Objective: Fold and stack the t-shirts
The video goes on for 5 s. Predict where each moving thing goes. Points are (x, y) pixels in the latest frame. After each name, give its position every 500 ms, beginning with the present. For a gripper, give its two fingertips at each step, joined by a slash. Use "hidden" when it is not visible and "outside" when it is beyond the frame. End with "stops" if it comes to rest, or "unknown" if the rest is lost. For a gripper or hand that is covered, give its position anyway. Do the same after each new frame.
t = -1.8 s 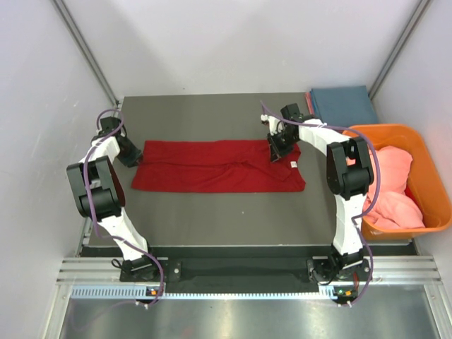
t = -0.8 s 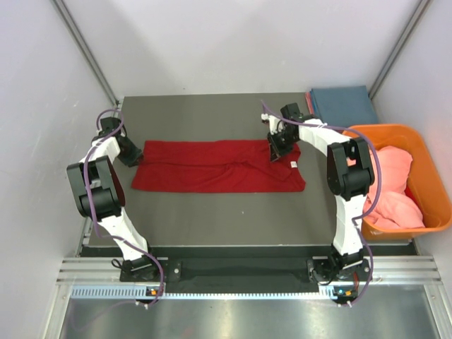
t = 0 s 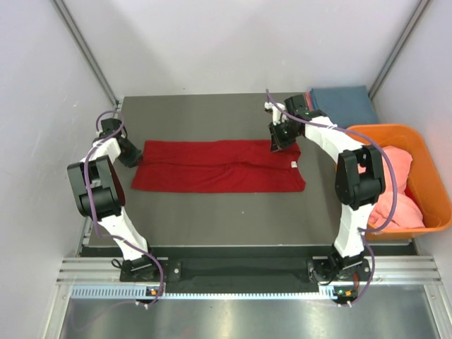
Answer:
red t-shirt: (219, 167) (219, 167) (219, 167) (219, 167) (220, 165) (220, 159) (220, 154) (220, 155) (220, 158) (218, 163) (218, 164)
robot's left gripper: (139, 164)/(142, 161) (141, 163)/(144, 160) (141, 159)/(142, 158) (142, 156)/(142, 156) (144, 142)/(144, 142) (150, 125)/(150, 125) (153, 115)/(153, 115) (152, 114)/(152, 114) (150, 131)/(150, 131) (149, 144)/(149, 144) (146, 149)/(146, 149)
robot's right gripper: (271, 151)/(271, 151) (272, 149)/(272, 149) (272, 148)/(272, 148) (275, 143)/(275, 143) (279, 133)/(279, 133) (281, 109)/(281, 109) (281, 103)/(281, 103) (283, 118)/(283, 118) (285, 120)/(285, 120) (276, 150)/(276, 150) (280, 147)/(280, 147)

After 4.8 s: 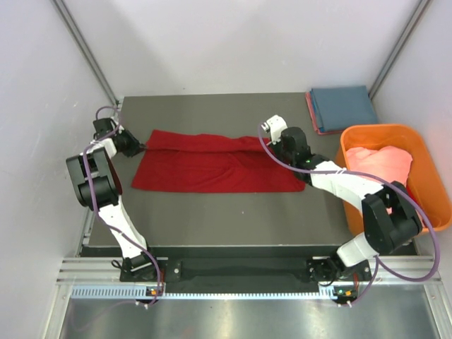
robot's left gripper: (146, 147)/(146, 147) (144, 153)/(144, 153) (143, 155)/(143, 155) (142, 156)/(142, 156) (142, 156)/(142, 156) (133, 148)/(138, 143) (150, 140)/(155, 135) (151, 136)/(151, 136) (149, 136)/(149, 136) (146, 135)/(146, 135) (145, 136)/(146, 135)
robot's right gripper: (279, 147)/(279, 147) (278, 154)/(278, 154) (278, 157)/(278, 157) (273, 168)/(273, 168) (275, 176)/(275, 176) (271, 185)/(275, 181) (264, 170)/(270, 166) (272, 159)/(277, 157) (282, 146)/(287, 146) (283, 133)/(283, 133) (285, 123)/(287, 124)

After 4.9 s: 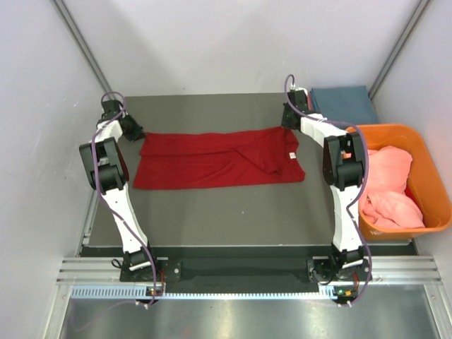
robot's left gripper: (145, 135)/(145, 135) (141, 137)/(145, 133) (181, 152)/(185, 149) (183, 160)/(187, 157) (188, 164)/(192, 161) (216, 164)/(221, 162) (247, 158)/(252, 156) (238, 154)/(244, 152) (235, 165)/(243, 162) stops
robot's right gripper: (286, 125)/(286, 125) (284, 124)/(289, 124) (257, 148)/(263, 147) (254, 159)/(260, 156) (249, 168)/(255, 166) (256, 169)/(262, 168) (275, 157)/(275, 157) (258, 156)/(258, 156) (246, 158)/(246, 158) (247, 158)/(247, 158) (268, 151)/(270, 151)

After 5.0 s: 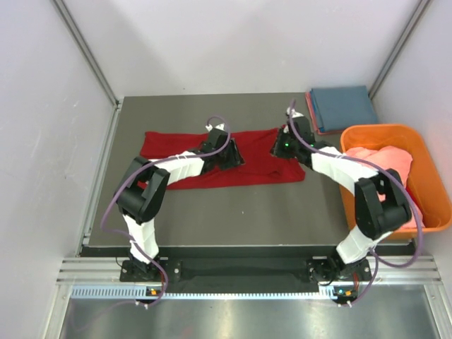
robot's right gripper: (271, 151)/(273, 152) (286, 167)/(289, 169) (284, 170)/(287, 171) (281, 169)/(284, 170) (282, 169)/(282, 169) (288, 165)/(288, 165) (290, 175)/(290, 175) (292, 174)/(292, 174) (282, 172)/(285, 173) (280, 179)/(280, 180) (282, 175)/(282, 175)

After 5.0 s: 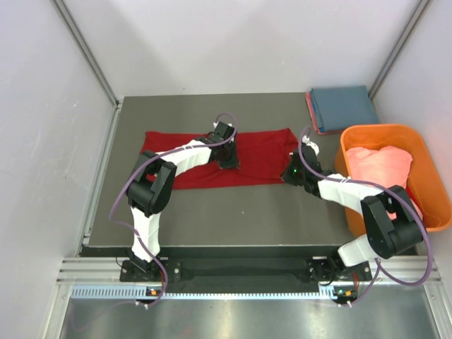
robot's left gripper: (238, 168)/(238, 168) (236, 170)/(236, 170) (237, 170)/(238, 170) (238, 155)/(238, 155) (239, 154)/(239, 154) (234, 165)/(234, 165) (235, 171)/(235, 171) (235, 169)/(235, 169) (238, 157)/(239, 157) (235, 145)/(236, 145) (232, 167)/(237, 167)
robot's right gripper: (282, 175)/(282, 175) (283, 178)/(283, 178) (280, 173)/(280, 173) (281, 162)/(281, 162) (283, 158)/(283, 158) (282, 167)/(282, 167) (282, 171)/(282, 171) (282, 171)/(282, 171) (280, 167)/(280, 167) (281, 155)/(281, 155) (279, 155)/(279, 155)

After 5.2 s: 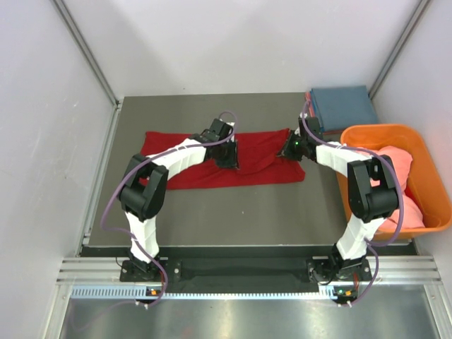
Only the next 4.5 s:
robot's left gripper: (234, 168)/(239, 168) (234, 169)/(240, 168) (238, 169)/(240, 169) (241, 154)/(241, 154) (238, 147)/(238, 147) (237, 135)/(239, 133) (230, 145)/(234, 143) (233, 146)/(236, 145) (237, 149)/(241, 148) (235, 154)/(238, 153)
robot's right gripper: (279, 155)/(279, 155) (278, 155)/(278, 155) (278, 155)/(278, 155) (278, 153)/(278, 153) (281, 151)/(281, 152) (282, 140)/(284, 141) (280, 150)/(284, 151) (280, 156)/(284, 157) (279, 155)/(282, 156) (279, 160)/(280, 160)

